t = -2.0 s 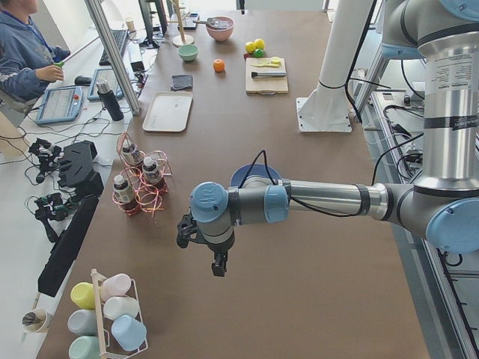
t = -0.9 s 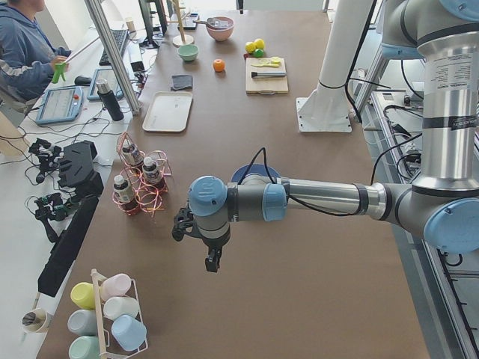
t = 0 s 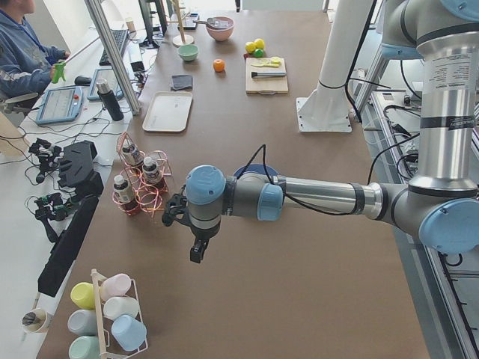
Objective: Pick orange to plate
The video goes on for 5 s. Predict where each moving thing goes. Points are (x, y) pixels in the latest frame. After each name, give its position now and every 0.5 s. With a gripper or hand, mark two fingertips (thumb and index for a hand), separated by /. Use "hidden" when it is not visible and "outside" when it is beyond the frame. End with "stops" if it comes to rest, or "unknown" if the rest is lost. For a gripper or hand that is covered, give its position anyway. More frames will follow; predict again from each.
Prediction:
blue plate: (256, 185) (256, 185) (256, 185) (256, 185) (256, 185) (256, 185) (256, 185) (254, 179) (249, 165) (244, 149) (238, 131)
robot's left gripper: (200, 258)/(211, 231) (190, 253)/(203, 228) (202, 232)/(213, 209) (227, 228)/(232, 206) (241, 219)/(244, 198) (247, 215)/(250, 196) (248, 213)/(250, 199) (249, 207)/(250, 203) (247, 193)/(247, 192) (228, 150)/(228, 149) (229, 124)/(229, 123)
robot's right gripper: (237, 10)/(236, 4) (234, 9)/(232, 2) (232, 17)/(230, 10) (231, 31)/(231, 25) (233, 37)/(233, 30) stops

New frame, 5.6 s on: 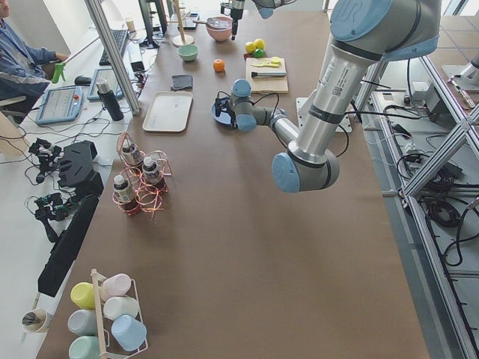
orange fruit: (219, 65) (219, 65) (219, 65) (219, 65) (219, 65) (218, 65) (218, 67) (218, 68) (221, 77) (226, 90) (231, 104)
robot's left gripper: (231, 125)/(231, 123) (215, 135)/(215, 122) (195, 177)/(201, 159) (193, 238)/(203, 213) (206, 255)/(213, 229) (211, 253)/(217, 226) stops
robot's right gripper: (232, 38)/(231, 32) (225, 40)/(225, 33) (218, 50)/(218, 42) (217, 55)/(217, 47) (216, 62)/(217, 54) (218, 68)/(219, 59) (219, 70)/(220, 61) (218, 70)/(219, 63) (219, 83)/(221, 76) (227, 103)/(230, 95) (231, 113)/(235, 104)

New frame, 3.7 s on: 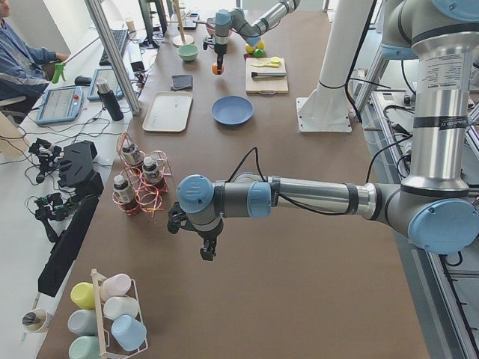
orange fruit: (218, 69) (223, 82) (228, 96) (233, 108) stops
robot's right gripper: (218, 72)/(219, 66) (222, 92)/(225, 85) (229, 109)/(233, 101) (231, 113)/(235, 105) (231, 113)/(235, 103) (220, 97)/(224, 87) (212, 57)/(213, 47) (221, 25)/(219, 16) (234, 7)/outside (243, 4)/outside (246, 3)/outside

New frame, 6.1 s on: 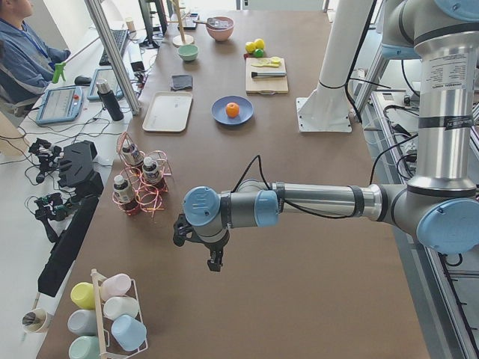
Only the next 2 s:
hand on the left: outside outside (47, 51)/(53, 56) (51, 60)/(56, 65) (55, 70)/(59, 74)

